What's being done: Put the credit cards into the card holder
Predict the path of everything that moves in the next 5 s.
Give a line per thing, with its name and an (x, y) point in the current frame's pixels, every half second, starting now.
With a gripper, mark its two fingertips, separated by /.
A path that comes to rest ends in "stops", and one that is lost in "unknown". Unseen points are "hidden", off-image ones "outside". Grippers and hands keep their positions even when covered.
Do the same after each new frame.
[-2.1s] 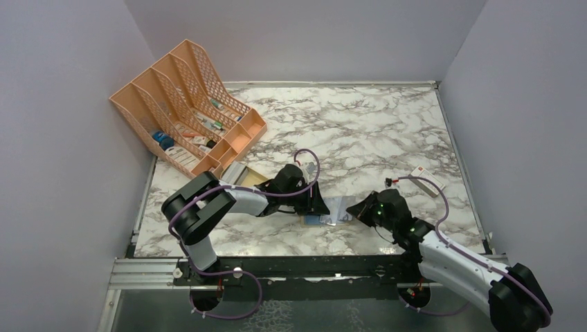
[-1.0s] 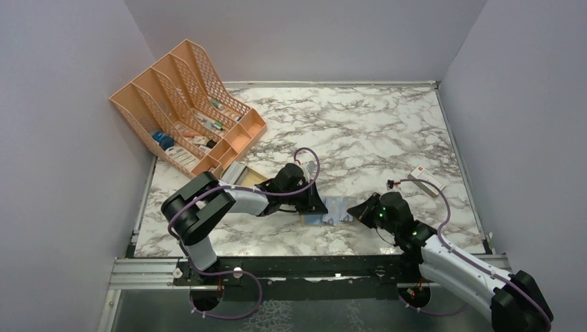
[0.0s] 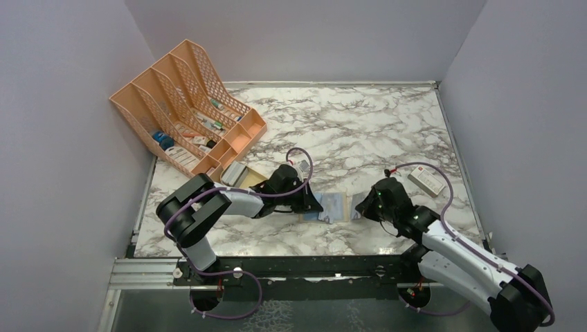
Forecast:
tan card holder with blue sleeves: (326, 207) (324, 206) (323, 204) (321, 201) stops
grey credit card: (357, 207) (355, 208) (353, 209) (353, 209) (351, 200) (339, 171) (332, 166) (329, 169) (329, 171) stops
robot's left gripper: (323, 209)/(323, 209) (323, 207)/(323, 207) (320, 204)/(320, 204) (317, 200)/(317, 200) (317, 200)/(317, 200) (317, 201)/(317, 201) (316, 199)/(316, 199) stops
robot's right gripper: (357, 207)/(358, 207) (353, 208)/(354, 209) (351, 211)/(352, 211) (350, 211)/(351, 212) (348, 199)/(349, 200) (338, 171)/(339, 171) (328, 169)/(329, 169) (327, 171)/(328, 171) (327, 172)/(328, 172) (328, 173)/(329, 173) (332, 173)/(333, 173)

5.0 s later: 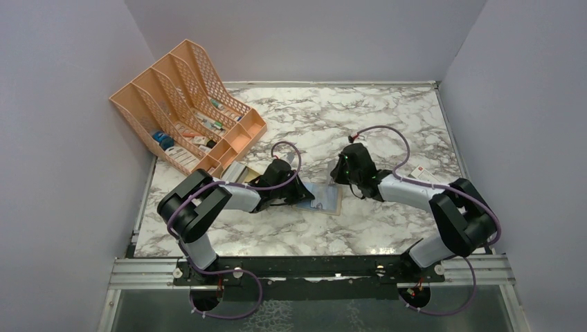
grey credit card: (334, 171) (341, 180) (349, 189) (350, 191) (351, 191) (351, 191) (349, 185) (343, 185) (333, 198) stops
robot's left gripper: (313, 196)/(313, 196) (313, 195)/(313, 195) (315, 194)/(315, 194) (324, 197)/(324, 197) (319, 198)/(328, 196) (326, 202)/(335, 200) (325, 202)/(336, 201) (305, 190)/(313, 189) (299, 200)/(300, 200) stops
robot's right gripper: (332, 173)/(333, 173) (348, 177)/(349, 177) (351, 192)/(352, 192) (348, 193)/(349, 193) (349, 194)/(350, 194) (349, 195)/(350, 195) (359, 188)/(360, 188) (339, 188)/(339, 188) (329, 197)/(330, 197) (331, 202)/(332, 202) (329, 202)/(330, 203)

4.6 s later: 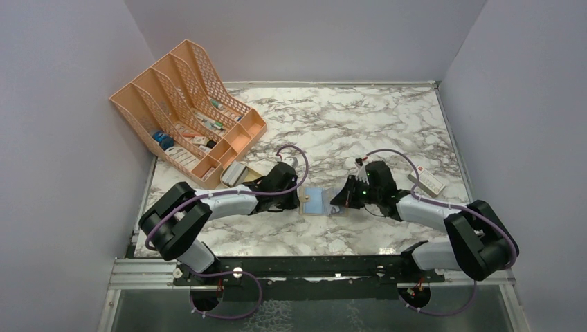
robot's left gripper: (299, 203)/(299, 203) (299, 203)/(299, 203) (302, 204)/(302, 205) (303, 205)/(303, 205) (304, 206)/(304, 206) (305, 206)/(305, 206) (309, 208)/(309, 208) stops
robot's right gripper: (331, 202)/(332, 202) (329, 202)/(329, 203) (327, 201)/(327, 201) (327, 201)/(327, 201) (328, 200)/(329, 201) (328, 200)/(329, 201) (328, 199)/(332, 201) (338, 198)/(344, 200) stops

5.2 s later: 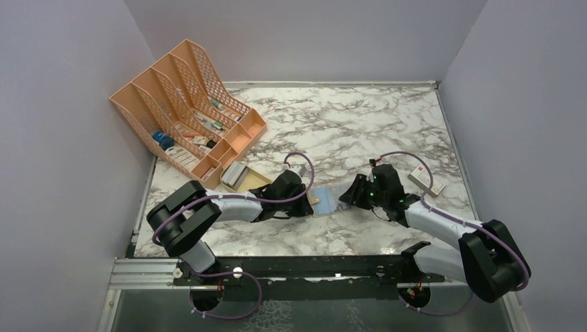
grey credit card: (340, 197) (341, 197) (341, 196) (340, 195) (339, 195) (338, 195) (340, 194) (342, 196) (342, 202) (339, 209) (338, 210)
robot's left gripper: (312, 212)/(313, 212) (309, 209)/(312, 209) (311, 207)/(312, 207) (312, 206)/(314, 206) (314, 205)/(316, 206) (314, 205)/(316, 205) (310, 199)/(317, 200) (312, 193)/(324, 196) (311, 197)/(311, 197) (302, 193)/(309, 194) (321, 191)/(328, 193)
robot's right gripper: (341, 198)/(348, 200) (341, 196)/(351, 198) (337, 194)/(348, 196) (337, 193)/(348, 195) (330, 194)/(338, 195) (323, 196)/(330, 197) (331, 188)/(337, 188) (339, 183)/(349, 183) (344, 195)/(353, 196) (342, 197)/(350, 198) (335, 198)/(342, 199)

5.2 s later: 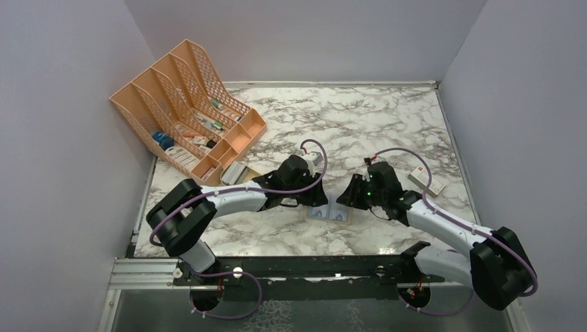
robot's left gripper: (321, 199)/(327, 201) (313, 193)/(318, 194) (306, 196)/(307, 196) (311, 200)/(319, 202) (307, 207)/(318, 209) (306, 209)/(318, 210) (307, 209)/(318, 210) (308, 206)/(319, 207) stops
robot's right gripper: (337, 200)/(343, 202) (328, 200)/(333, 201) (326, 200)/(329, 201) (326, 201)/(326, 201) (325, 201)/(326, 201) (325, 201)/(326, 201) (325, 201)/(326, 201) (325, 201)/(326, 201) (325, 201)/(326, 201) (325, 201)/(326, 201) (329, 202)/(333, 203)

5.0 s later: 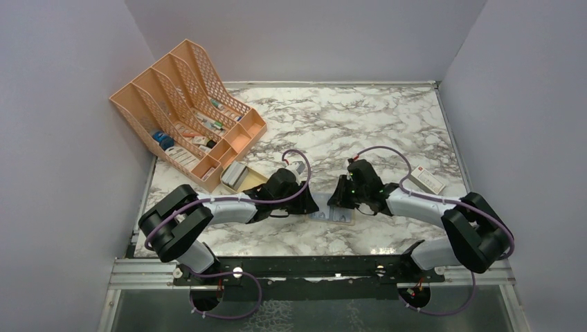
robot's left gripper: (311, 208)/(318, 209) (314, 206)/(321, 207) (313, 207)/(322, 207) (312, 208)/(322, 209) (316, 208)/(322, 208) (320, 208)/(321, 208) (320, 208)/(320, 208) (318, 208)/(318, 208) (329, 207)/(332, 207) (334, 210)/(340, 210) (304, 179)/(312, 182)
robot's right gripper: (329, 202)/(332, 203) (331, 201)/(335, 202) (330, 204)/(331, 204) (329, 203)/(330, 204) (329, 203)/(330, 204) (330, 202)/(337, 203) (335, 201)/(349, 204) (336, 203)/(351, 206) (339, 191)/(354, 194) (343, 184)/(357, 187) (342, 195)/(354, 197)

